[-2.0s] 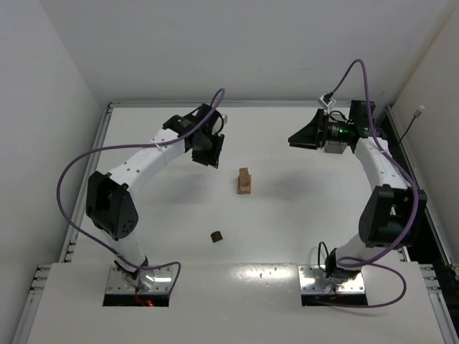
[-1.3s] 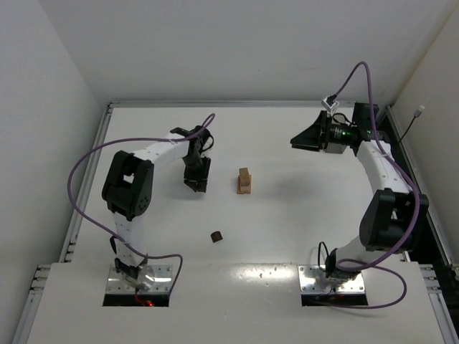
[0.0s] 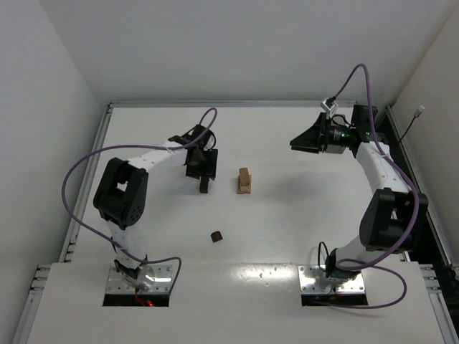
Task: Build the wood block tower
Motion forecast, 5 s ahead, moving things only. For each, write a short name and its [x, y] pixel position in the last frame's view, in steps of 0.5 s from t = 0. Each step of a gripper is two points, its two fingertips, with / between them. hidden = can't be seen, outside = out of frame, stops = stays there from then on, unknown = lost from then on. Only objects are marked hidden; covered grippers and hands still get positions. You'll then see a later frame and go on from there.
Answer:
dark brown arch block: [204, 185] [203, 184] [205, 187] [204, 185] [212, 178] [225, 166] [227, 160] [227, 160] [230, 165] [235, 168] [239, 171]
robot's left gripper: [203, 179]/[214, 179] [204, 179]/[213, 179] [206, 182]/[213, 183] [204, 182]/[204, 182] [210, 178]/[211, 178] [227, 164]/[227, 163] [226, 160]/[226, 160] [225, 161]/[225, 160] [229, 166]/[229, 166] [234, 169]/[234, 169] [238, 173]/[238, 173]
robot's right gripper: [291, 144]/[291, 147] [291, 144]/[291, 147] [292, 143]/[291, 146] [292, 143]/[291, 146] [290, 147]/[289, 151] [253, 156]/[255, 151] [257, 175]/[261, 164] [261, 174]/[264, 165] [243, 179]/[245, 171] [240, 180]/[241, 173] [239, 180]/[240, 174]

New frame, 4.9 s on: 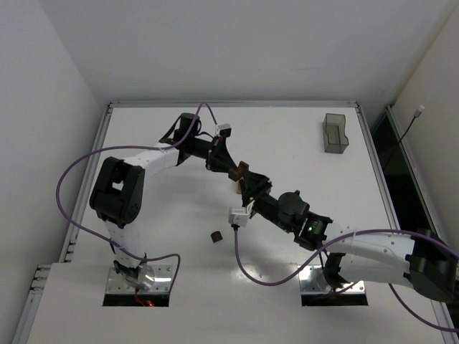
dark brown arch block: [239, 171] [241, 172] [249, 162] [256, 164] [254, 144] [251, 146] [251, 159] [249, 164] [246, 168] [245, 171] [244, 172]
robot's left gripper: [237, 172]/[237, 172] [239, 175]/[239, 172] [222, 174]/[225, 159] [194, 172]/[206, 165] [185, 175]/[197, 172] [183, 176]/[195, 174] stops
robot's right gripper: [239, 181]/[240, 174] [239, 178]/[239, 177] [244, 173]/[244, 173] [257, 169]/[257, 169] [257, 139]/[257, 139] [252, 148]/[252, 149] [254, 158]/[254, 158] [253, 164]/[253, 164] [249, 168]/[249, 169] stops

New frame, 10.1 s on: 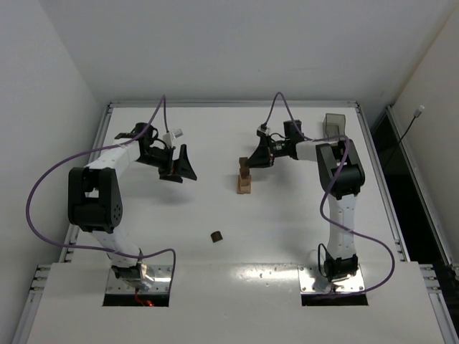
robot's left gripper: [184, 181]/[197, 178] [184, 181]/[197, 178] [184, 181]/[197, 178] [184, 181]/[197, 178] [184, 181]/[197, 178] [185, 181]/[197, 178] [184, 183]/[196, 180] [186, 191]/[201, 195] [192, 200]/[205, 211] [211, 218]/[216, 235] [216, 227]/[219, 244]
robot's right gripper: [247, 166]/[247, 167] [248, 173]/[248, 173] [248, 173]/[248, 173] [248, 171]/[248, 175] [249, 172]/[249, 176] [251, 171]/[251, 175] [259, 167]/[259, 171] [281, 166]/[283, 166] [298, 176]/[298, 176] [329, 172]/[330, 172] [334, 176]/[335, 176]

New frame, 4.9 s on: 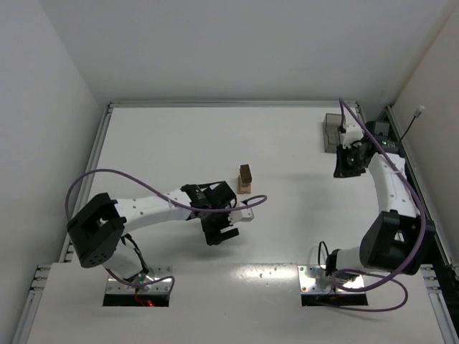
robot's left gripper: [215, 226]/[219, 243] [215, 227]/[219, 243] [216, 230]/[218, 238] [216, 219]/[219, 224] [245, 179]/[250, 181] [256, 169]/[261, 171] [243, 163]/[249, 164] [244, 167]/[249, 168] [243, 170]/[248, 172] [242, 170]/[250, 172] [239, 170]/[256, 175]
robot's right gripper: [334, 175]/[334, 175] [336, 176]/[336, 176] [337, 176]/[337, 176] [334, 177]/[334, 177] [330, 182]/[330, 182] stops

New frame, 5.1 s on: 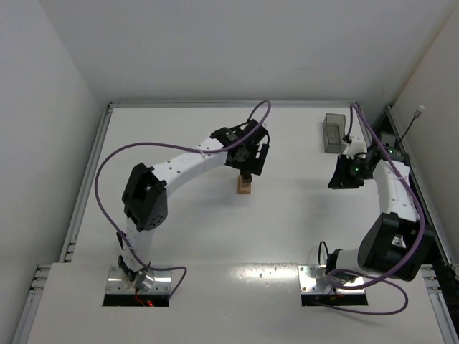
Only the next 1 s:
robot's left gripper: [237, 166]/[255, 172] [183, 170]/[207, 177] [157, 182]/[181, 186]
robot's right gripper: [329, 186]/[330, 186] [324, 188]/[336, 187] [328, 176]/[342, 174]

